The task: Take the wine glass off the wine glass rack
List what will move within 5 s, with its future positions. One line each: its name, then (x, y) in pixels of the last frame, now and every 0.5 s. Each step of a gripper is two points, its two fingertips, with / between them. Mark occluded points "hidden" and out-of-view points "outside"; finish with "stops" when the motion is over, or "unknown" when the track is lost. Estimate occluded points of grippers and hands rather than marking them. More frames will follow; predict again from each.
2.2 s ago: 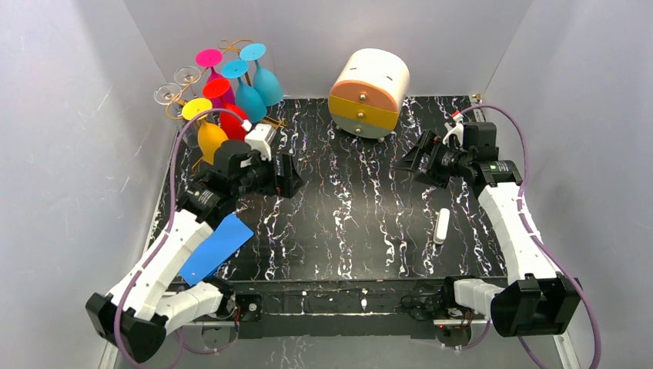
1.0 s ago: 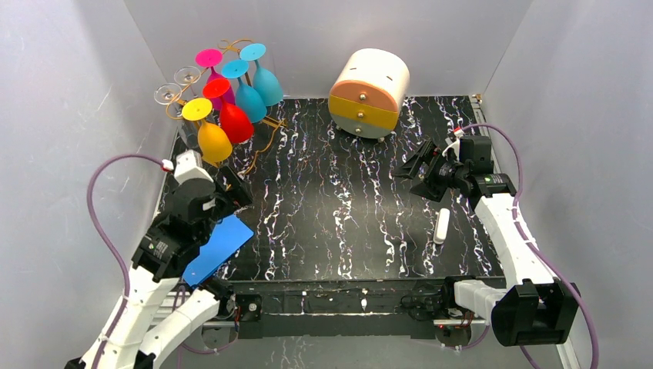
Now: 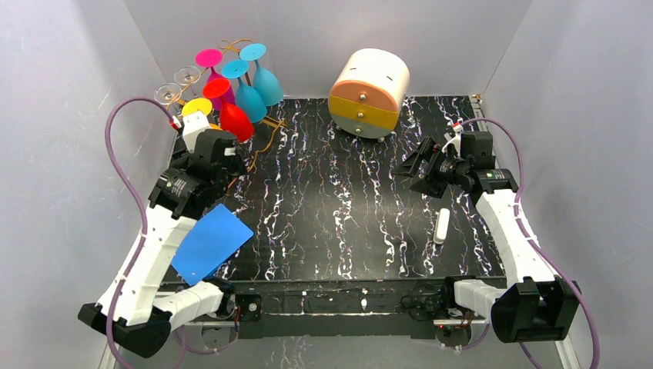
robot's left gripper: (204, 173)/(231, 161) (196, 154)/(222, 142) (186, 120)/(210, 106) (164, 110)/(187, 95) (152, 113)/(173, 96) (169, 105)/(180, 98) (177, 111)/(188, 103) (184, 111)/(191, 105) (189, 110)/(192, 107) (194, 108)/(196, 106) (194, 107)/(195, 106)

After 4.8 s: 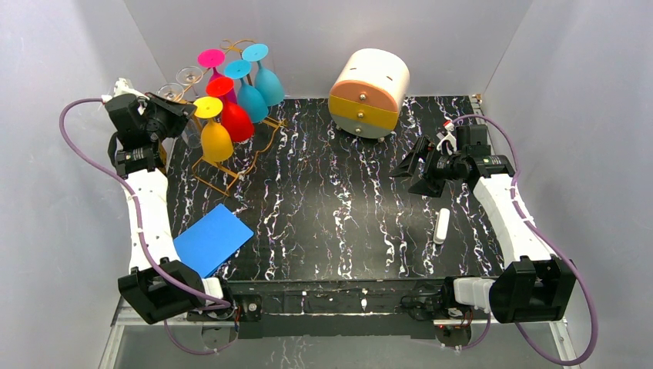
yellow wine glass: (214, 134) (215, 134) (210, 134) (208, 132) (215, 135) (238, 147) (278, 161) (292, 185) (305, 197) (314, 200) (319, 199)
robot's left gripper: (193, 107)/(194, 106) (197, 108)/(197, 106) (198, 108)/(198, 107) (194, 105)/(194, 104) (204, 106)/(205, 105) (228, 118)/(228, 117) (283, 148)/(283, 147) (296, 170)/(297, 170) (311, 180)/(312, 180) (317, 181)/(318, 181) (315, 181)/(321, 180)
robot's right gripper: (391, 174)/(408, 188) (391, 175)/(408, 190) (391, 174)/(409, 189) (391, 173)/(409, 189) (391, 172)/(408, 188) (390, 164)/(404, 179) (388, 163)/(398, 178) (381, 166)/(385, 180) (341, 183)/(346, 195) (328, 192)/(330, 196) (329, 195)/(329, 195)

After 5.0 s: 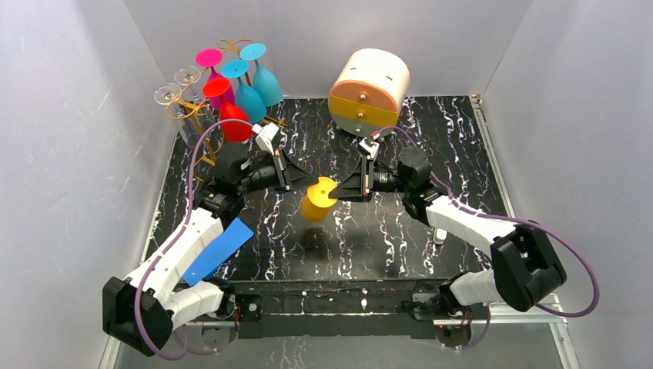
yellow wine glass: (318, 200) (326, 196) (338, 191) (345, 186) (339, 191) (337, 192) (337, 192) (337, 192) (332, 188) (325, 187) (319, 185)
robot's left gripper: (318, 179)/(319, 179) (298, 185)/(318, 185) (263, 177)/(291, 179) (296, 193)/(313, 191) (318, 196)/(327, 194) (330, 196)/(333, 195) (337, 201)/(338, 200) (338, 200)/(338, 200) (341, 199)/(341, 199) (338, 201)/(338, 201) (332, 210)/(333, 211)
robot's right gripper: (328, 194)/(328, 194) (333, 194)/(333, 194) (343, 191)/(343, 191) (348, 188)/(348, 188) (344, 192)/(344, 192) (343, 194)/(343, 194) (341, 195)/(341, 195) (342, 195)/(342, 195) (341, 193)/(341, 193) (340, 189)/(345, 192) (363, 165)/(377, 173)

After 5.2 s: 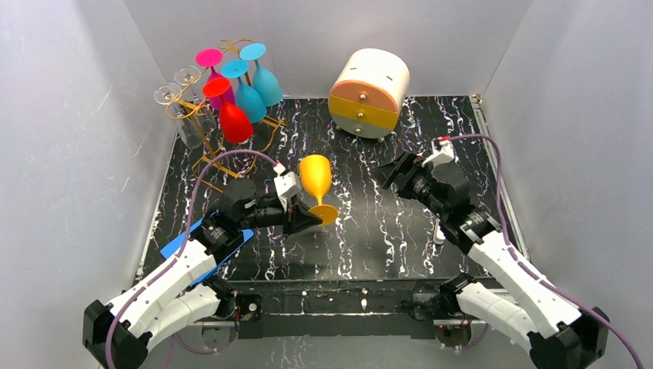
yellow wine glass: (317, 184) (318, 191) (330, 201) (335, 207) (338, 208) (340, 208) (341, 207) (342, 207) (341, 208) (341, 207) (352, 199)
robot's left gripper: (323, 219)/(323, 220) (315, 227)/(316, 229) (320, 241)/(320, 242) (322, 245)/(321, 246) (322, 246)/(322, 247) (322, 246)/(321, 248) (322, 246)/(321, 247) (322, 245)/(321, 247) (321, 245)/(321, 247) (321, 245)/(320, 247) (313, 213)/(315, 248)
robot's right gripper: (372, 169)/(392, 176) (367, 169)/(377, 174) (359, 160)/(361, 166) (342, 174)/(342, 179) (339, 184)/(339, 188) (341, 187)/(340, 189) (342, 189)/(342, 189) (342, 189)/(342, 189) (344, 185)/(344, 185) (344, 185)/(344, 185) (351, 171)/(351, 171)

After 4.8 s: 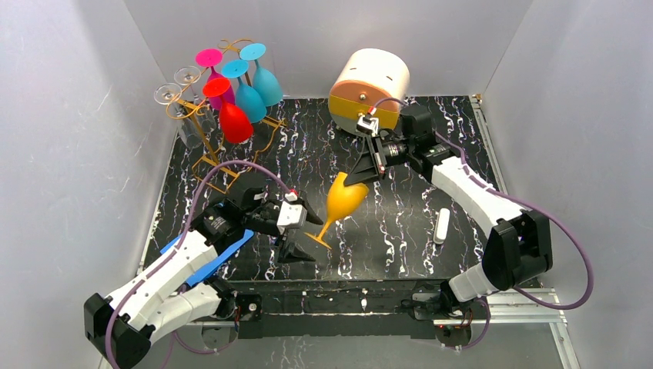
yellow wine glass: (341, 205) (379, 186) (392, 164) (381, 155) (374, 149) (374, 147) stops
robot's left gripper: (323, 226)/(316, 259) (289, 195)/(309, 221) (262, 193)/(293, 199) (257, 195)/(289, 199) (250, 191)/(284, 193) (253, 195)/(286, 199) (252, 172)/(281, 168) (243, 115)/(272, 109) (210, 87)/(234, 75) (194, 89)/(215, 76) (200, 92)/(219, 82)
robot's right gripper: (343, 182)/(343, 182) (374, 167)/(374, 167) (389, 145)/(389, 145) (368, 143)/(368, 143) (362, 138)/(364, 138) (350, 124)/(369, 120) (357, 158)/(378, 156) (353, 174)/(370, 177) (350, 180)/(366, 185) stops

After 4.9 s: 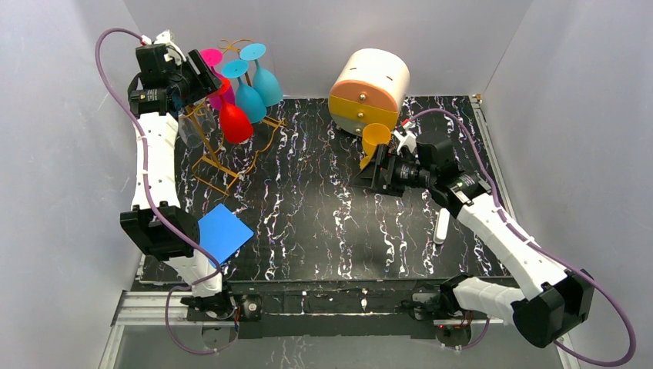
robot's left gripper: (202, 91)/(220, 82) (206, 89)/(219, 81) (207, 88)/(214, 81) (206, 86)/(210, 81) (208, 86)/(210, 82) (210, 86)/(211, 84) (211, 84)/(212, 82) (211, 79)/(211, 78) (212, 81)/(212, 80) (213, 81)/(213, 80) (218, 85)/(218, 84)

